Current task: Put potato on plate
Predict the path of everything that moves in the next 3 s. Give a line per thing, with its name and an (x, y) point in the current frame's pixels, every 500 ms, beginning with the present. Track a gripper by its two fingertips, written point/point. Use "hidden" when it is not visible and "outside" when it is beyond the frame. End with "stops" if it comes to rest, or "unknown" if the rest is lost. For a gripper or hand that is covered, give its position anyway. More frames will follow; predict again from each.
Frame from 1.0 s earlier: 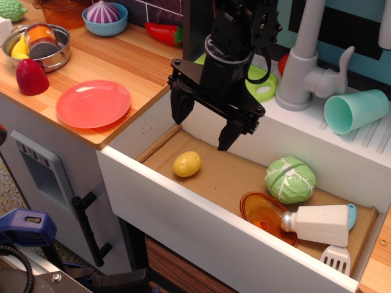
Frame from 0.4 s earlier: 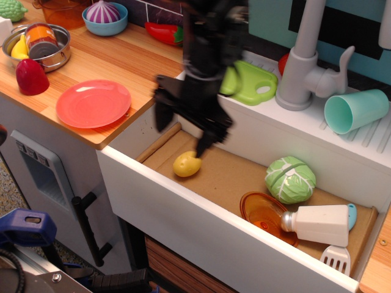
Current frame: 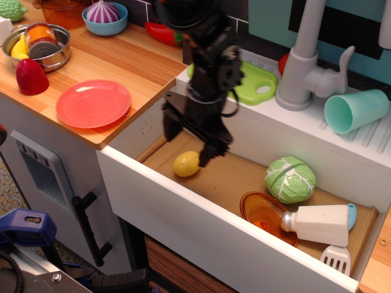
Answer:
yellow potato: (187, 164) (187, 164) (187, 164) (183, 159) (180, 151) (149, 110) (95, 82)
black robot gripper: (169, 140)/(202, 167) (158, 151)/(190, 173) (162, 165)/(193, 186) (169, 161)/(196, 179) (167, 154)/(189, 168) (136, 114)/(159, 129) (84, 86)/(104, 101)

